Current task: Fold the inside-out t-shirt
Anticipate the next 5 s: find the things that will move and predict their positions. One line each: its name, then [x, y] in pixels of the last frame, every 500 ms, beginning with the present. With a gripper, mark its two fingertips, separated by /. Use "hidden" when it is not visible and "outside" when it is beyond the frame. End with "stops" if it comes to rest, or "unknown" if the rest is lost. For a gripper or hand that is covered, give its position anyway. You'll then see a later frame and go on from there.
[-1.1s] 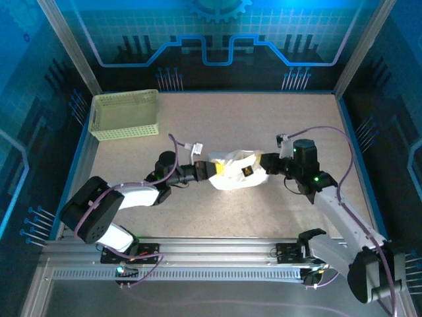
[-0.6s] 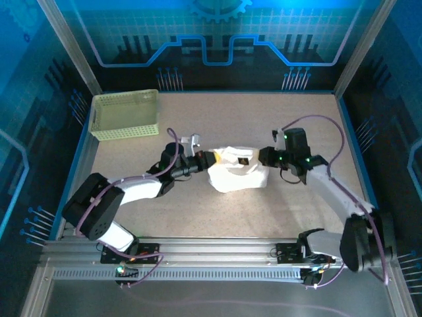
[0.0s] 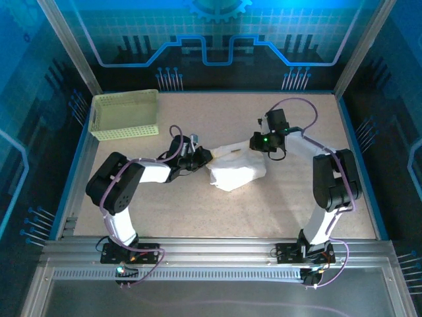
robot's left gripper: [211, 157]/[212, 156] [195, 159]/[204, 153] [213, 165]/[220, 162] [209, 180]/[216, 178] [213, 185]/[222, 184] [215, 189]/[222, 188] [217, 189]/[217, 189] [205, 196]/[212, 196] [215, 159]/[225, 158] [205, 171]/[215, 169] [172, 168]/[188, 162]
robot's right gripper: [252, 145]/[253, 145] [253, 140]/[267, 141] [242, 158]/[253, 159] [243, 165]/[254, 167] [259, 170]/[271, 174] [256, 175]/[264, 177] [263, 176]/[263, 176] [263, 178]/[274, 181] [244, 156]/[260, 156] [237, 167]/[256, 166] [229, 173]/[250, 167]

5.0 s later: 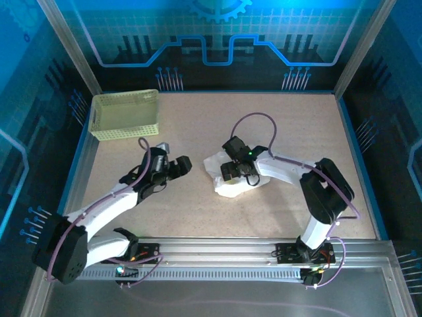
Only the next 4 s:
white t-shirt: [237, 170] [269, 142] [296, 125] [301, 120] [302, 119] [307, 118] [310, 112] stops
robot's left gripper: [173, 168]/[188, 162] [162, 167]/[181, 159] [153, 165]/[173, 158] [150, 164]/[171, 158] [148, 163]/[169, 156] [146, 163]/[167, 156] [141, 160]/[163, 154] [129, 152]/[152, 148] [140, 152]/[162, 152]
robot's right gripper: [229, 173]/[250, 167] [263, 140]/[283, 140] [290, 119]/[310, 117] [292, 113]/[312, 111] [286, 136]/[303, 140] [305, 128]/[321, 133] [309, 130]/[326, 137] [281, 148]/[303, 150] [274, 154]/[295, 151]

